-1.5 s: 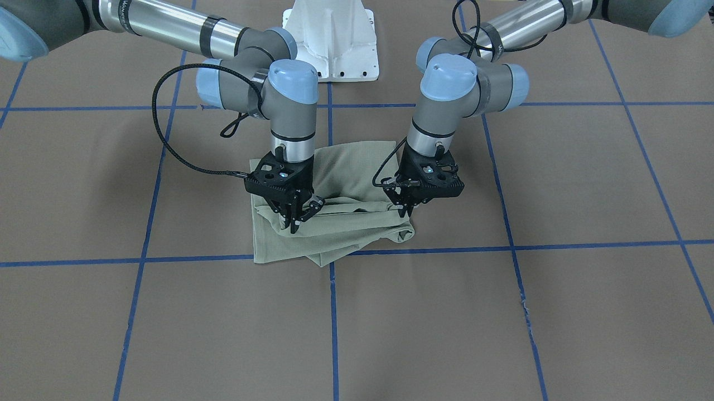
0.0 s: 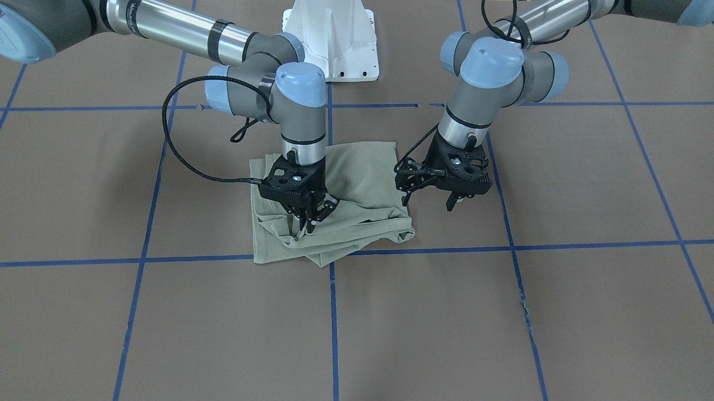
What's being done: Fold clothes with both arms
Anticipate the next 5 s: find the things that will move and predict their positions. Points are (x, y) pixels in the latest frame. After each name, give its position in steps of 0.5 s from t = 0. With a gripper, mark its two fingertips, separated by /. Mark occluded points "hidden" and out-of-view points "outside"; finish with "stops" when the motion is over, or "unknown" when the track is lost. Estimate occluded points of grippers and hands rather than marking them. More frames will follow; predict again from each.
robot's left gripper: (446, 209)/(405, 204) (446, 209)/(405, 204) (446, 208)/(405, 203) (439, 211)/(399, 208) (417, 222)/(380, 223) (399, 231)/(376, 234) (390, 235)/(387, 235) (418, 242)/(417, 242) (470, 224)/(444, 222) (619, 198)/(567, 187) outside/(708, 155)
robot's right gripper: (312, 232)/(303, 230) (289, 251)/(287, 251) (303, 261)/(285, 256) (308, 256)/(263, 253) (264, 252)/(216, 256) (258, 253)/(210, 256) (258, 252)/(210, 255) (254, 252)/(207, 255) (225, 257)/(177, 262) (75, 258)/(19, 273) outside

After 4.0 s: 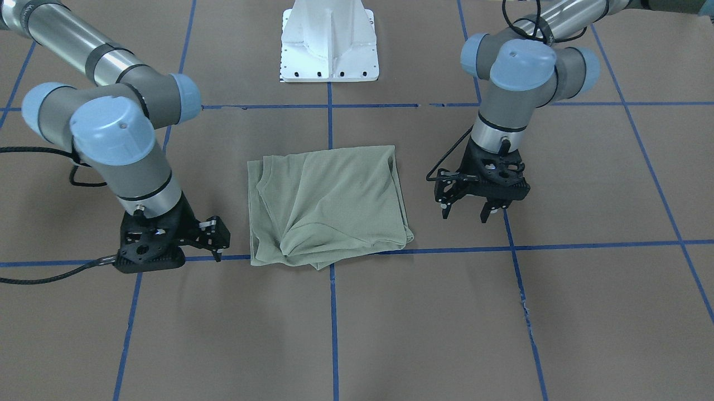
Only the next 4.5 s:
robot's left gripper: (478, 222)/(448, 219) (635, 196)/(582, 184) outside outside outside outside stops
robot's right gripper: (218, 258)/(169, 264) (59, 257)/(3, 273) outside outside outside outside outside outside stops

